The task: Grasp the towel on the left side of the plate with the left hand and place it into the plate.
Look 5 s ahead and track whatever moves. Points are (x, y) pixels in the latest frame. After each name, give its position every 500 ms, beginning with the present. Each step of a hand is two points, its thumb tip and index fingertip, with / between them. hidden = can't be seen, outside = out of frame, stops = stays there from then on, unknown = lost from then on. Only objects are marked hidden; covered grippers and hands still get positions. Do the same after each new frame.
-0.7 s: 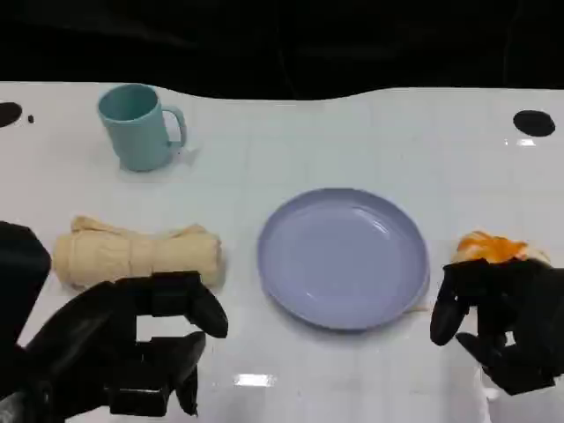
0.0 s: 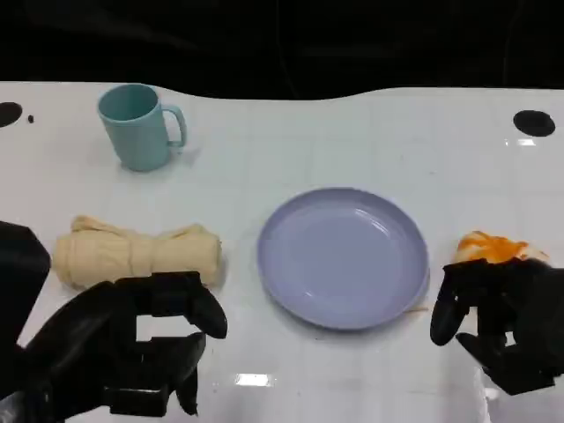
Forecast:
rolled beige towel: (137, 256) (137, 256) (137, 256) (137, 256) (137, 256) (137, 256) (137, 256) (140, 229) (198, 194) (285, 197) (319, 233)
left robot hand: (203, 334)/(222, 336) (207, 328)/(225, 294) (211, 322)/(228, 253) (182, 294)/(201, 214) (152, 275)/(173, 197) (140, 277)/(167, 221) (140, 275)/(170, 232) (147, 253)/(174, 204) (204, 228)/(230, 171) (285, 232)/(316, 177) (313, 256)/(353, 191)
right robot hand: (457, 335)/(438, 343) (454, 336)/(434, 344) (450, 336)/(431, 344) (445, 335)/(426, 343) (441, 334)/(422, 341) (442, 335)/(422, 342) (442, 334)/(423, 342) (444, 333)/(424, 341) (444, 333)/(424, 341) (441, 334)/(421, 342) (439, 335)/(419, 344)

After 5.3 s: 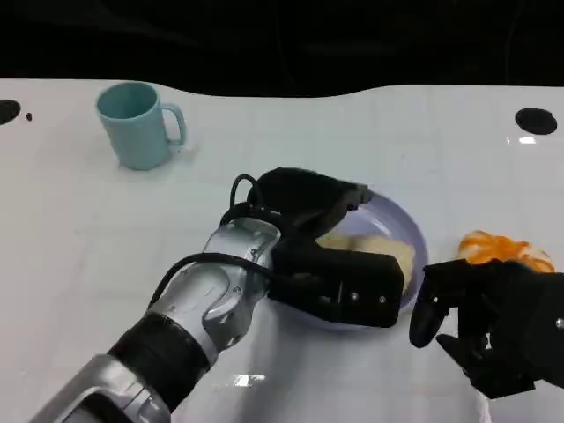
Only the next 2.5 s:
left robot hand: (323, 271)/(368, 197) (330, 255)/(373, 187) (315, 240)/(340, 179) (236, 281)/(273, 265) (198, 314)/(231, 321) (202, 321)/(233, 328)
right robot hand: (438, 336)/(418, 345) (442, 333)/(422, 342) (445, 335)/(425, 344) (445, 336)/(425, 345) (448, 336)/(428, 344) (455, 335)/(435, 344)

